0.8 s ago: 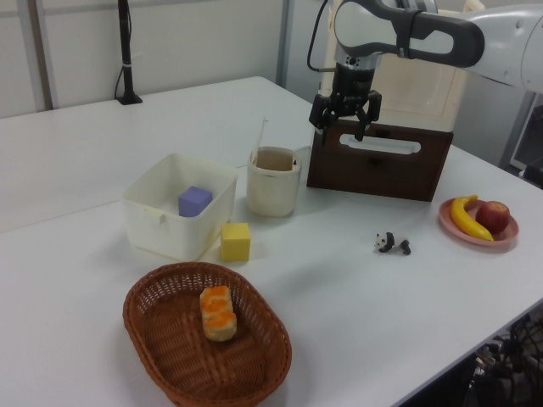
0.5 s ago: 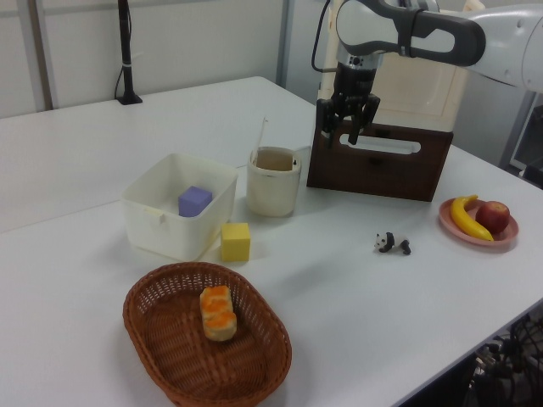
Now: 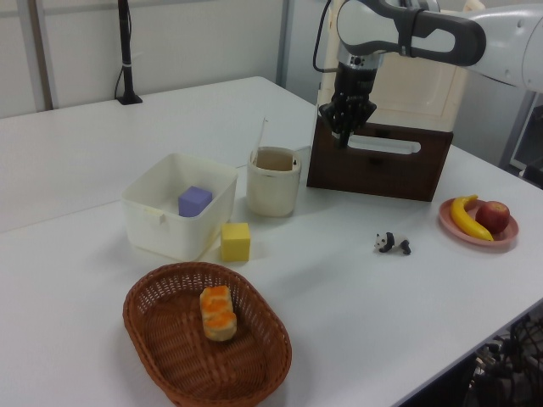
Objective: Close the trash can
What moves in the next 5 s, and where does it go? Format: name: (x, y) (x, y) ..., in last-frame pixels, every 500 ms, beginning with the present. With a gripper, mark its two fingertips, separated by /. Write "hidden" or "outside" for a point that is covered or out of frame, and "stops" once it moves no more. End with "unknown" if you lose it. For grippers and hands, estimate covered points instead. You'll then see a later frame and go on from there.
gripper: (341, 147)/(337, 147) (313, 129)/(309, 129) (272, 108)/(270, 108) (253, 118)/(251, 118) (282, 116)/(280, 116) (285, 122)/(283, 122) (263, 123)/(261, 123) (259, 120)/(257, 119) (266, 101)/(264, 101) (259, 107)/(256, 107) (264, 134)/(261, 134)

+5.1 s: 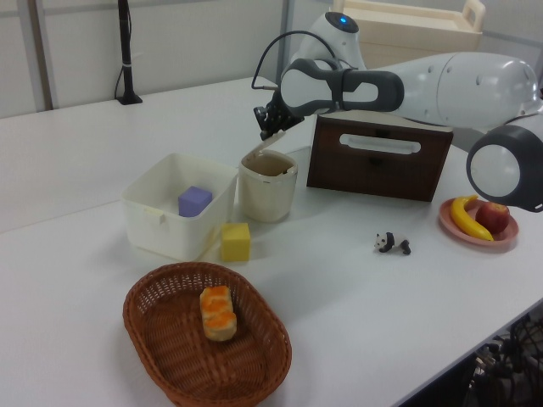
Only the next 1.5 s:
gripper: (265, 137)/(262, 137) (270, 157)/(268, 157) (272, 165)/(269, 165) (296, 148)/(284, 148)

